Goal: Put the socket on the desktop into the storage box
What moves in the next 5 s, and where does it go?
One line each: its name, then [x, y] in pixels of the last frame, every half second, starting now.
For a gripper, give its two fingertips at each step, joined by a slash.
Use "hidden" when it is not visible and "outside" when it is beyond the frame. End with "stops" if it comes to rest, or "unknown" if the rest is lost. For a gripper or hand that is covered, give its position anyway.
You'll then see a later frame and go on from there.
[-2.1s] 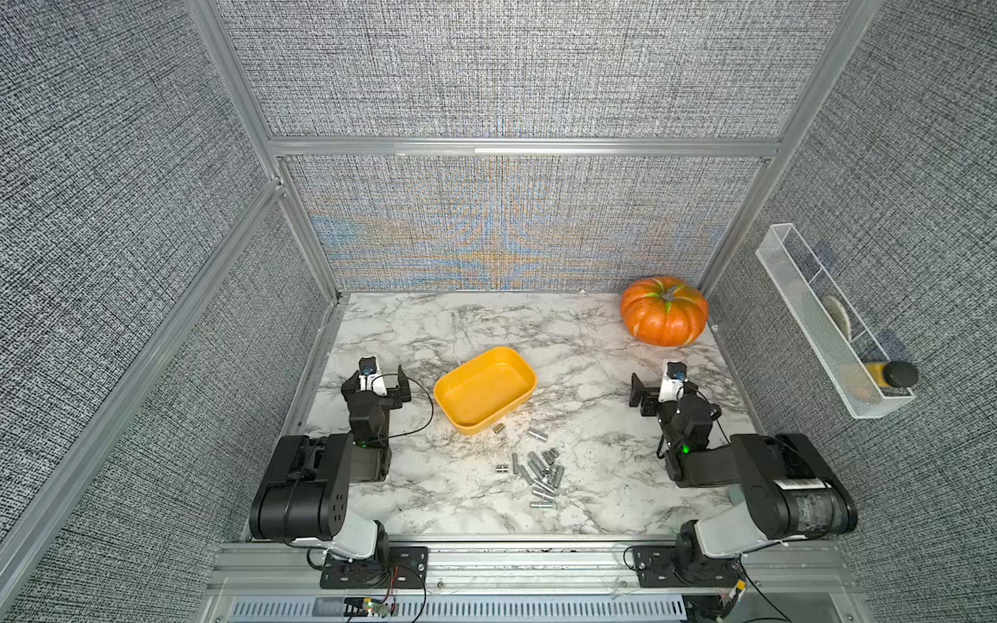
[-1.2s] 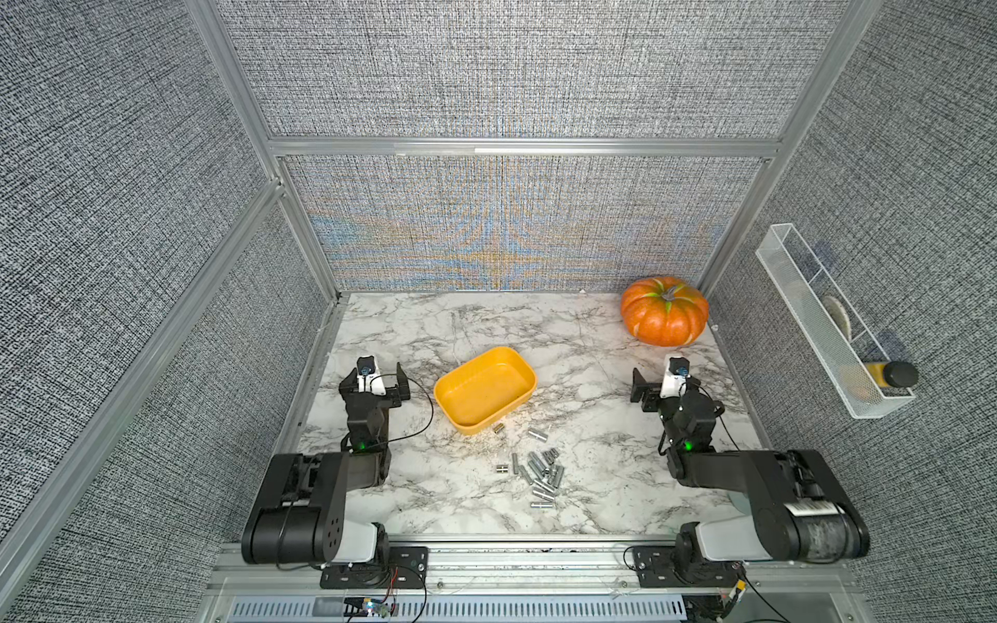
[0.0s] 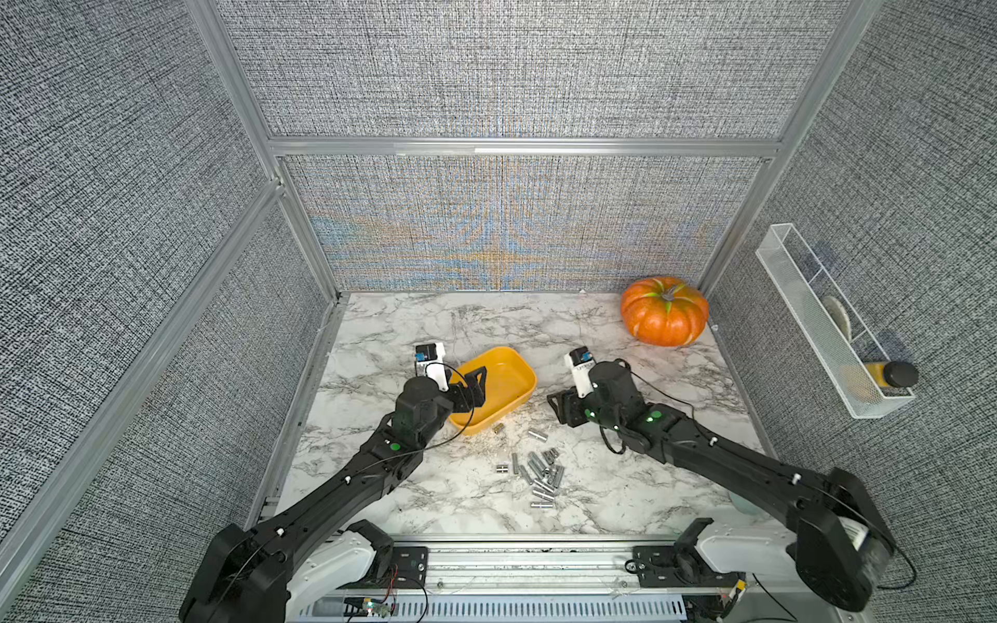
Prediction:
medium silver socket: [536, 435] hidden hidden hidden hidden hidden hidden hidden hidden hidden [500, 382]
robot's left gripper: [451, 371]/[484, 369] [471, 414]/[502, 419] [466, 422]/[496, 428] [461, 420]/[491, 427] [451, 419]/[484, 423] [450, 418]/[482, 421] [431, 422]/[462, 423] stops
robot's right gripper: [548, 397]/[570, 389] [529, 427]/[541, 420] [529, 432]/[538, 426] [528, 433]/[535, 428] [529, 435]/[537, 429] [537, 430]/[540, 428] [518, 364]/[524, 362] [480, 362]/[486, 360] [484, 375]/[490, 372] [484, 369]/[500, 363] [510, 436]/[526, 427]

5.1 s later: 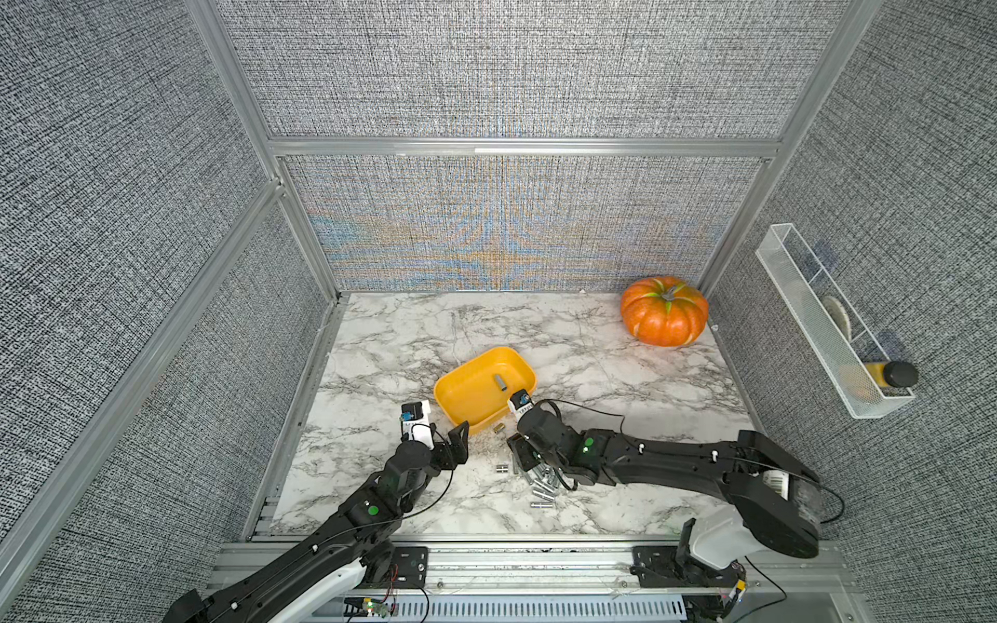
short silver socket: [498, 428] [498, 428] hidden hidden hidden hidden hidden hidden [495, 385] [494, 382] [492, 375]
robot's right gripper: [508, 441]/[524, 431] [493, 434]/[510, 425] [491, 434]/[507, 425] [492, 429]/[503, 424] [500, 430]/[509, 425] [505, 380]/[515, 377] [482, 372]/[491, 368] [486, 377]/[501, 371] [498, 433]/[513, 422] [494, 474]/[504, 465] [496, 471]/[506, 462]

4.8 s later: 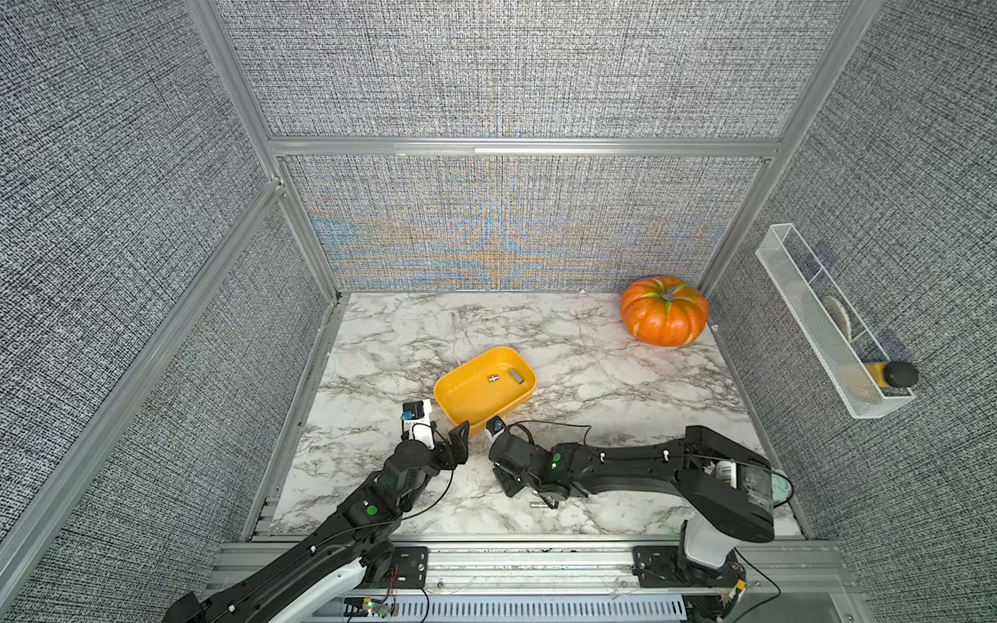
robot's right gripper: [497, 469]/[507, 460] [496, 472]/[506, 464] [496, 472]/[506, 464] [504, 454]/[508, 451] [503, 377]/[509, 375] [485, 377]/[491, 375] [486, 379]/[500, 373] [506, 436]/[520, 428] [507, 460]/[519, 454] stops

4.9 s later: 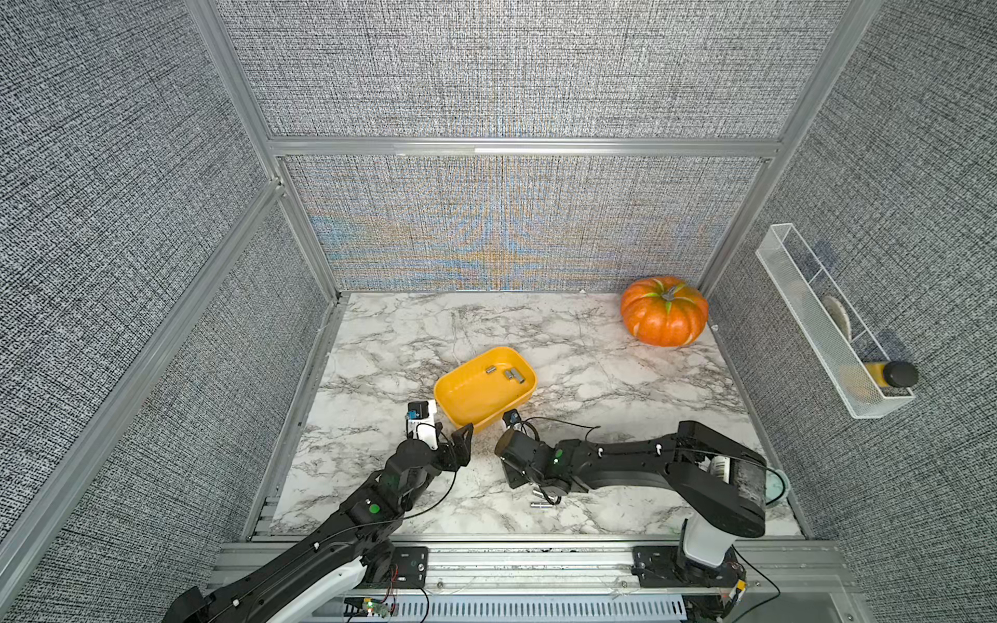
robot's right gripper: [509, 460]/[516, 457] [506, 457]/[511, 455] [523, 425]/[528, 424] [494, 365]/[498, 364] [484, 369]/[494, 365] [499, 396]/[513, 390] [522, 468]/[529, 464] [517, 468]/[524, 464] stops

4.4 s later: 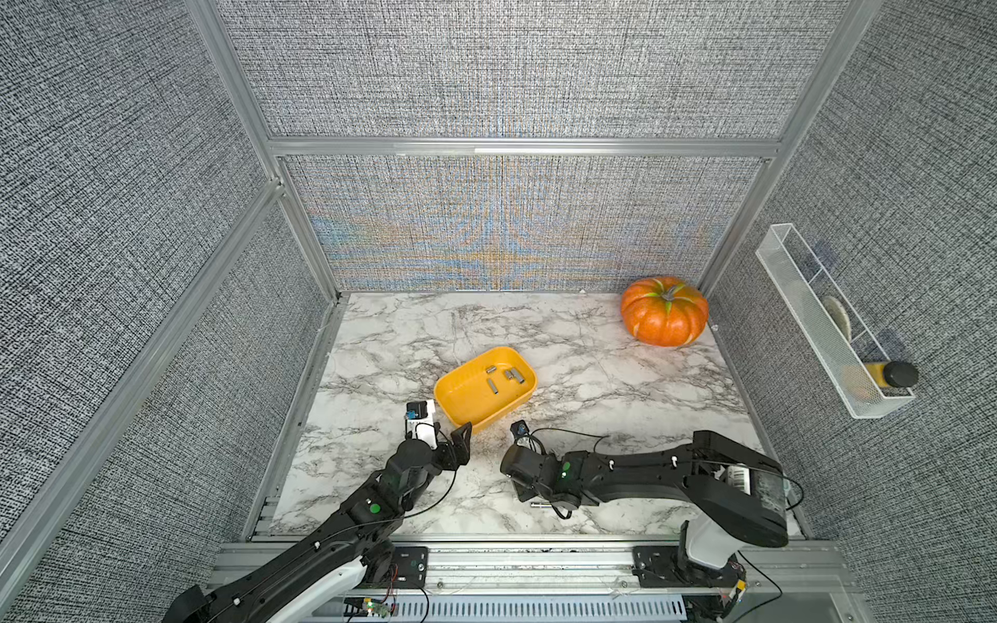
robot's left gripper: [440, 424]/[470, 425] [440, 424]/[470, 425] [440, 424]/[470, 425] [440, 424]/[470, 424] [439, 423]/[470, 424] [440, 424]/[470, 425] [445, 424]/[475, 426] [455, 425]/[483, 430] [473, 430]/[499, 439] [479, 433]/[504, 443] [483, 434]/[509, 445]
robot's right gripper: [520, 471]/[526, 469] [515, 470]/[521, 467] [516, 468]/[518, 468] [523, 401]/[527, 400] [483, 362]/[486, 360] [486, 372]/[498, 368] [522, 410]/[535, 404] [572, 438]/[587, 433] [559, 446]/[571, 441] [552, 451]/[562, 446] [551, 452]/[560, 447]

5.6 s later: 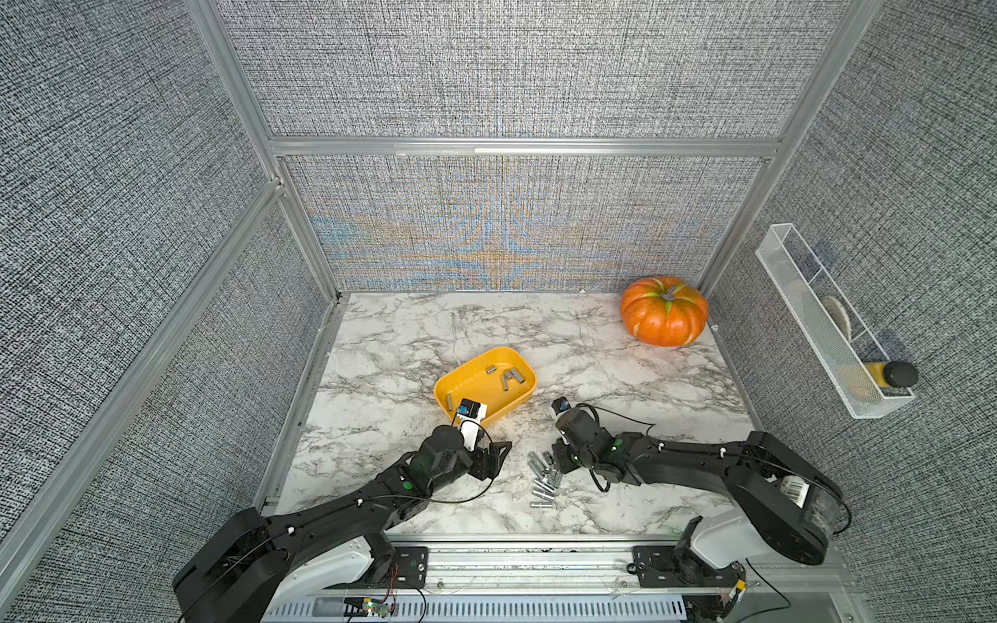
robot's left gripper: [484, 434]/[511, 445] [466, 424]/[495, 432] [459, 423]/[489, 430] [457, 423]/[487, 429] [463, 426]/[492, 434] [473, 430]/[501, 440] stops
robot's right gripper: [557, 447]/[561, 445] [545, 401]/[551, 400] [486, 374]/[491, 373] [493, 377]/[505, 374] [534, 421]/[546, 415] [534, 438]/[545, 432] [540, 444]/[548, 440] [542, 450]/[550, 445] [541, 451]/[550, 446] stops

